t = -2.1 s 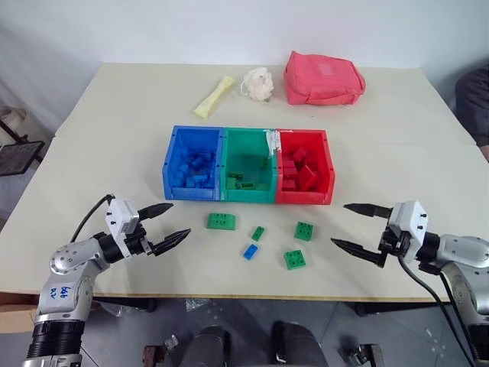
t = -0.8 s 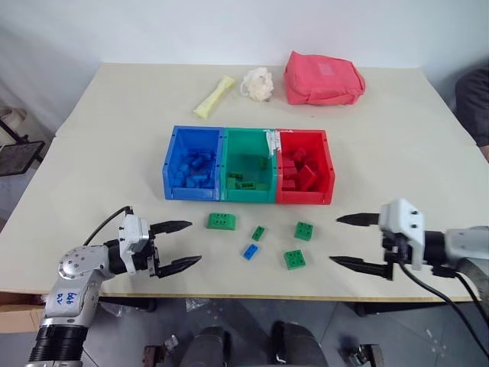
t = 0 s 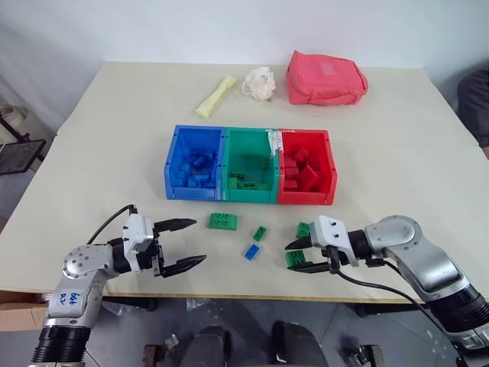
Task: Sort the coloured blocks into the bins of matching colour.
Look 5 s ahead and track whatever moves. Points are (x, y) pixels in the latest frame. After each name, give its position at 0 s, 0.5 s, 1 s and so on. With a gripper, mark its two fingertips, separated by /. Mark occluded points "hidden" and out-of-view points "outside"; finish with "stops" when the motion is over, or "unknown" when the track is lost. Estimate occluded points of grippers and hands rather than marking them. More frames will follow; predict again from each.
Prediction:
green square block: (295, 259) (278, 227) (259, 189) (251, 174) (251, 174) (251, 174) (251, 174) (251, 174) (248, 173) (239, 170) (239, 170)
green square block: (304, 231) (304, 231) (304, 231) (304, 231) (304, 231) (301, 226) (288, 199) (274, 173) (251, 157) (252, 163) (252, 163)
left gripper: (197, 221)/(206, 256) (190, 201)/(206, 231) (182, 178)/(206, 204) (188, 187)/(207, 215) (197, 214)/(207, 247) (196, 211)/(205, 245) (195, 205)/(208, 238) (195, 199)/(211, 232) (179, 169)/(204, 198) (182, 185)/(202, 215) (192, 218)/(199, 253)
right gripper: (285, 248)/(287, 268) (267, 208)/(263, 231) (248, 158)/(238, 187) (265, 164)/(256, 198) (329, 216)/(326, 251) (352, 211)/(344, 245) (319, 187)/(309, 215) (285, 163)/(274, 185) (250, 144)/(238, 166) (261, 162)/(254, 197) (310, 205)/(309, 242)

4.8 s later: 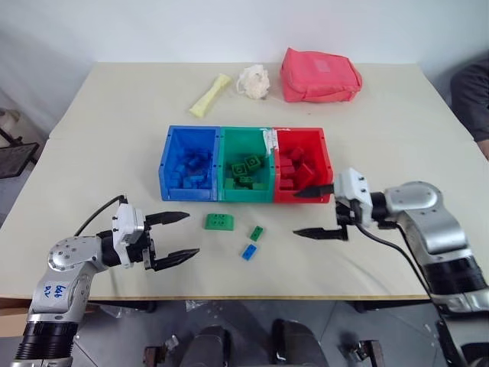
small blue block: (250, 252) (250, 252) (250, 252) (250, 252) (250, 255) (248, 253) (215, 196) (180, 159) (190, 165) (197, 168) (203, 167)
left gripper: (190, 215)/(200, 249) (195, 224)/(198, 260) (200, 225)/(201, 263) (203, 232)/(205, 272) (204, 235)/(208, 276) (204, 232)/(210, 271) (185, 200)/(202, 233) (164, 185)/(190, 213) (181, 196)/(202, 226) (193, 209)/(210, 241) (189, 220)/(206, 254)
right gripper: (293, 195)/(293, 232) (335, 220)/(335, 258) (306, 222)/(307, 262) (251, 238)/(263, 276) (240, 252)/(248, 271) (238, 253)/(242, 261) (208, 191)/(209, 203) (168, 138)/(161, 157) (223, 175)/(219, 198) (274, 209)/(276, 232) (316, 220)/(318, 244)

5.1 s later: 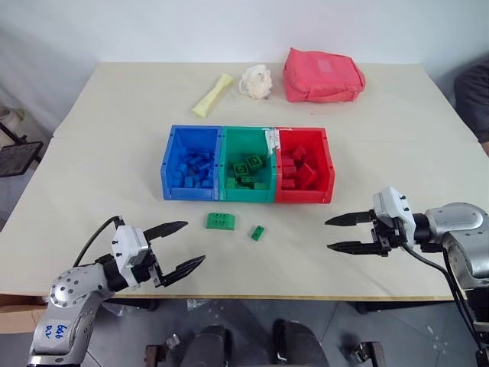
small green block: (258, 233) (260, 233) (262, 232) (267, 231) hidden hidden (262, 175) stops
left gripper: (188, 222)/(206, 256) (242, 210)/(260, 244) (258, 207)/(274, 239) (264, 225)/(270, 237) (265, 201)/(272, 209) (257, 148)/(265, 154) (248, 138)/(272, 164) (183, 225)/(197, 258) (189, 209)/(206, 240) (209, 204)/(223, 232) (228, 212)/(238, 236)
right gripper: (325, 222)/(327, 246) (325, 217)/(328, 254) (325, 210)/(322, 251) (325, 205)/(318, 245) (337, 198)/(324, 236) (339, 187)/(325, 223) (338, 184)/(325, 222) (329, 195)/(330, 235) (321, 191)/(322, 229) (326, 200)/(325, 239) (329, 200)/(327, 239)

